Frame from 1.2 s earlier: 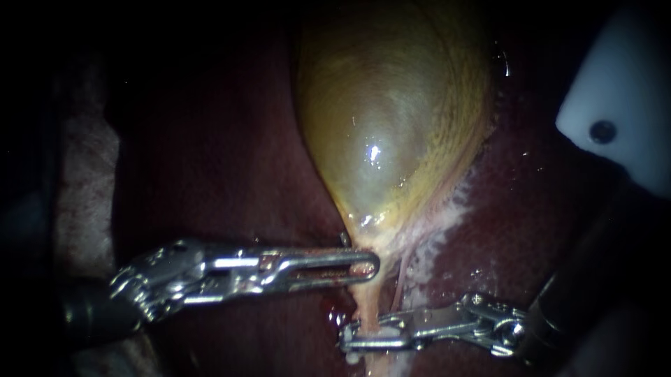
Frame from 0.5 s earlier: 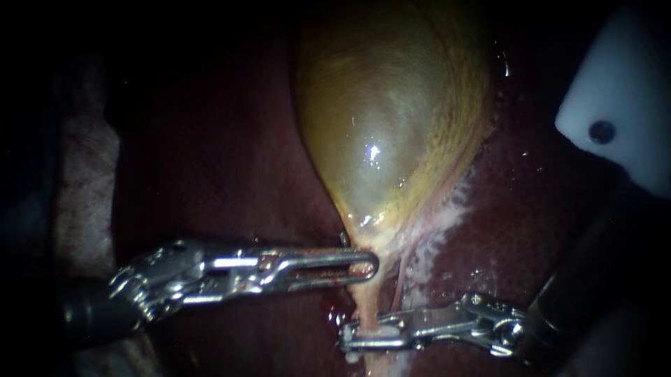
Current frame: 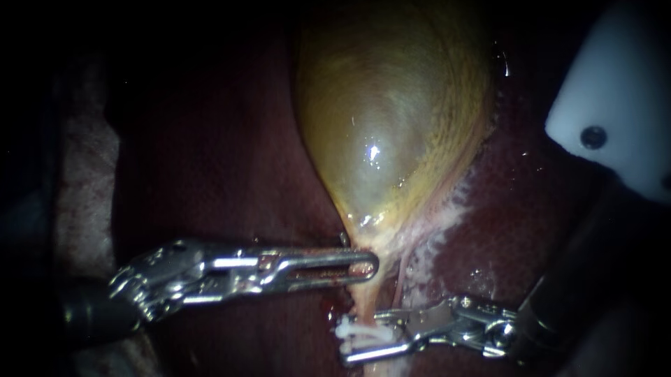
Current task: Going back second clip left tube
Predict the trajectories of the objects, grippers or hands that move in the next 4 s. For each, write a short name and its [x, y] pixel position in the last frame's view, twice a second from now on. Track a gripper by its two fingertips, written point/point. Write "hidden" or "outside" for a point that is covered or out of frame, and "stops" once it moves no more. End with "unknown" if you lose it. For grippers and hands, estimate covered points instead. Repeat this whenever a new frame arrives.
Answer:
left gripper: [379, 264]/[374, 269] [379, 264]/[374, 269] [379, 263]/[374, 268] [379, 263]/[374, 268] [377, 263]/[373, 268] [376, 263]/[372, 268] [377, 262]/[373, 267] [386, 258]/[382, 263] [393, 254]/[389, 260]
right gripper: [344, 358]/[345, 319] [338, 364]/[340, 318] [347, 360]/[345, 315] [356, 358]/[352, 312] [388, 339]/[384, 290] [420, 321]/[415, 269] [445, 306]/[440, 251] stops

